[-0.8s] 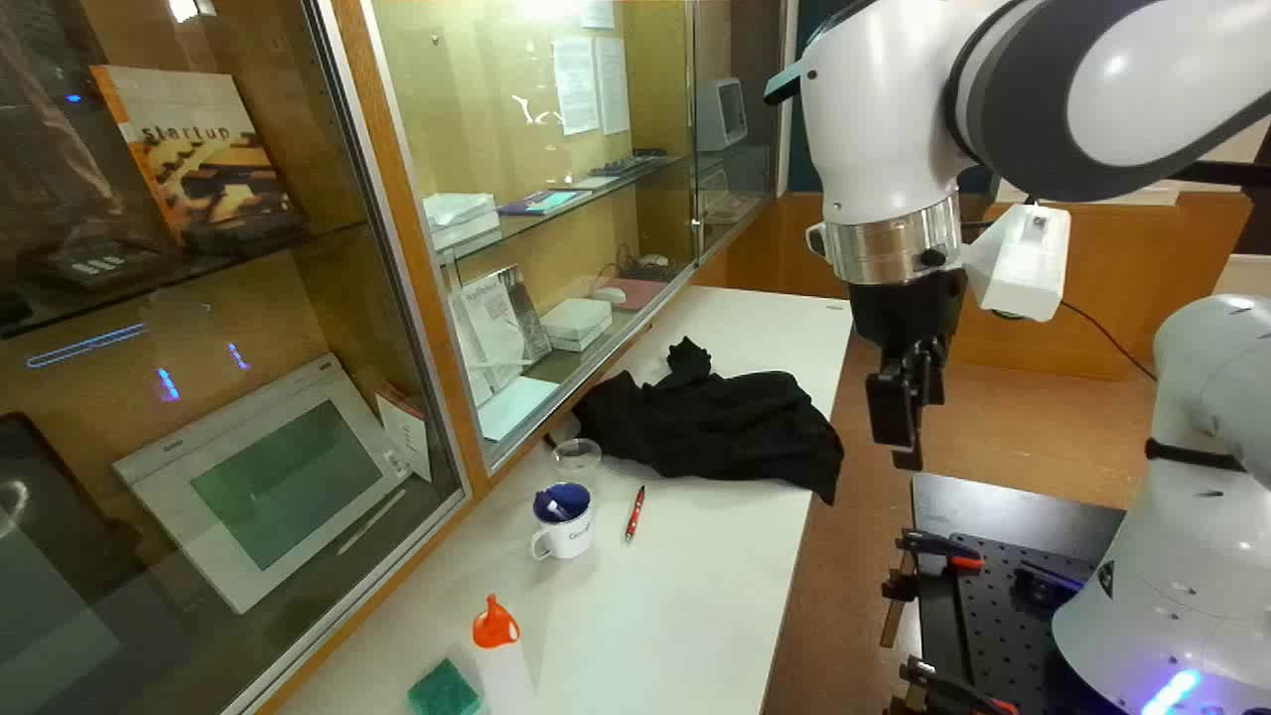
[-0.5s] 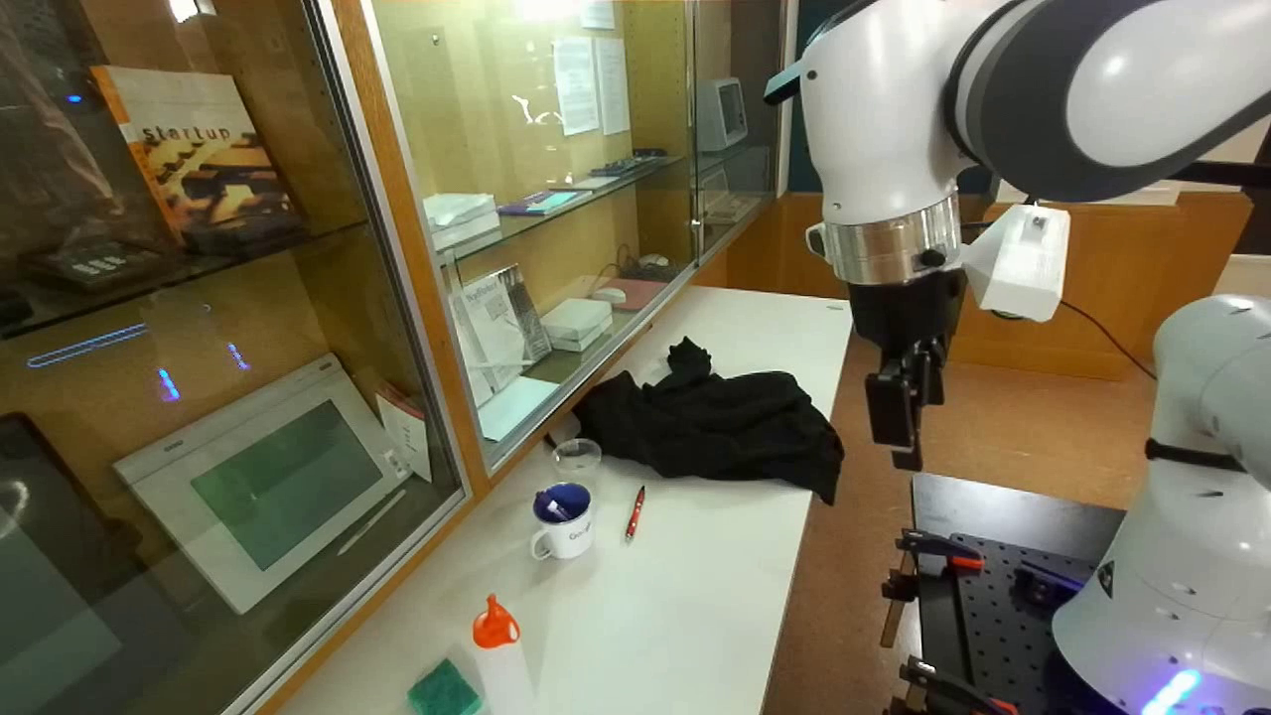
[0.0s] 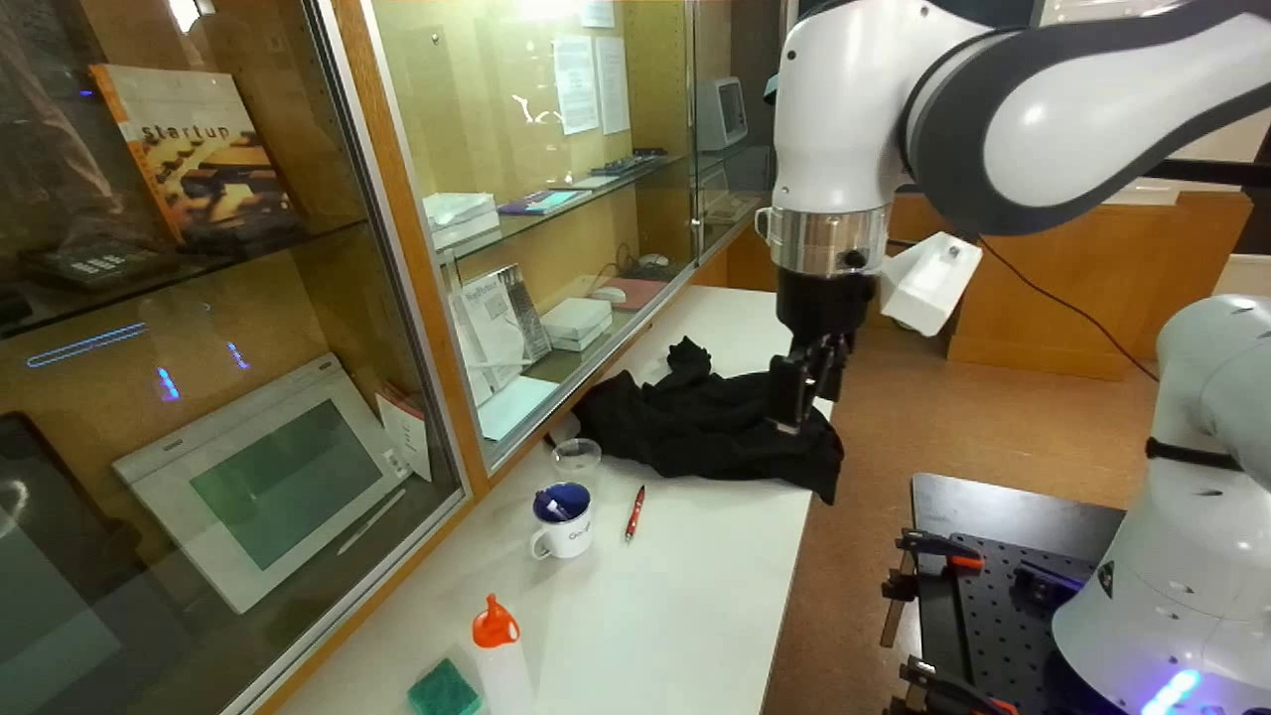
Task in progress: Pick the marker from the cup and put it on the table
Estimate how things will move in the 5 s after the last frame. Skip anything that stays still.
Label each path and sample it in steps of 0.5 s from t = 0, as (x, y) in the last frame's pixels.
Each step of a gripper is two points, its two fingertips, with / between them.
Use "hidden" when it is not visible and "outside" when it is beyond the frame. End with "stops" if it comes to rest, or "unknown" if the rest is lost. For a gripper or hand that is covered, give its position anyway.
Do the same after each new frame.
gripper: (825, 400)/(793, 446) (729, 400)/(692, 435) (702, 394)/(666, 426) (688, 418)/(638, 436) (657, 440)/(614, 464) (633, 426)/(606, 457) (625, 430)/(601, 461) (608, 451)/(592, 478) (592, 460)/(581, 485) (573, 473)/(567, 488) (570, 481)/(564, 498)

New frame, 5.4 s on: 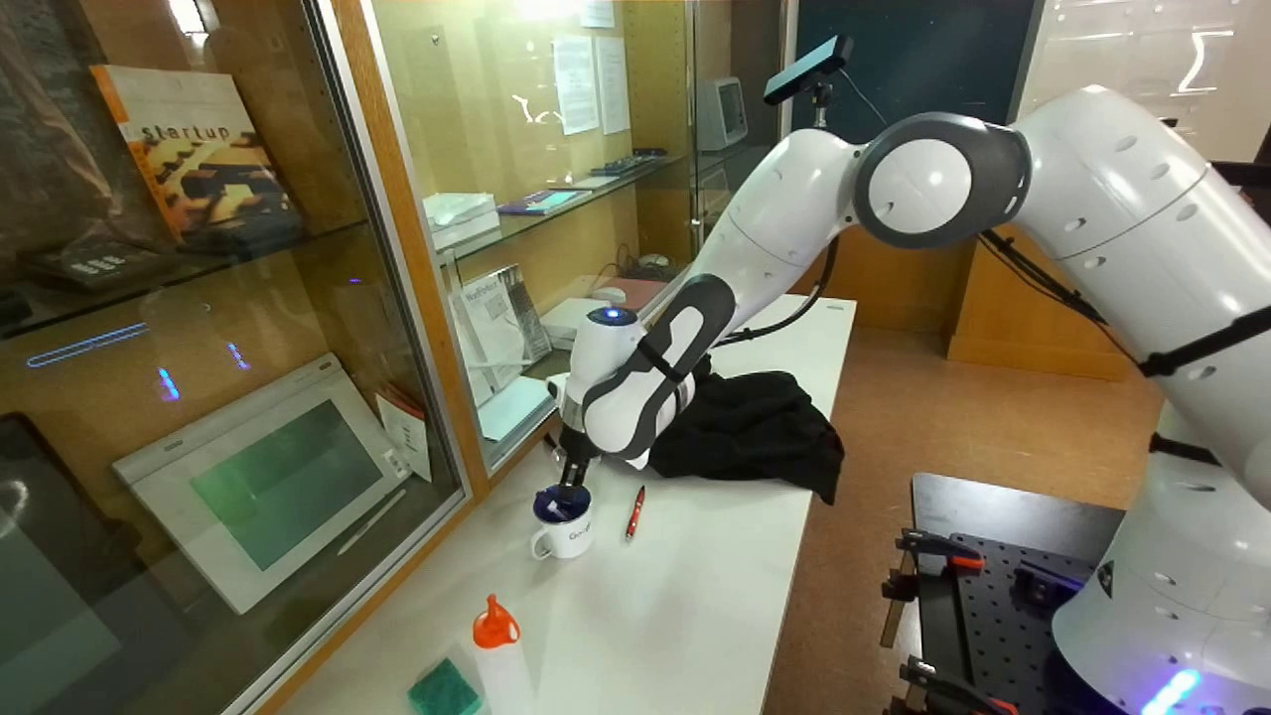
white marker with purple cap: (560, 516) (552, 504) (544, 493) (557, 488) (613, 498) (666, 517) (704, 554) (704, 568) stops
gripper: (571, 489)/(566, 507) (568, 496)/(563, 513) (554, 501)/(551, 508) (540, 451)/(537, 458) (604, 444)/(601, 451) (659, 505)/(657, 513) (699, 542)/(696, 550) (703, 558)/(700, 566) (693, 563)/(689, 571) (687, 551)/(675, 577) (644, 480)/(621, 518)

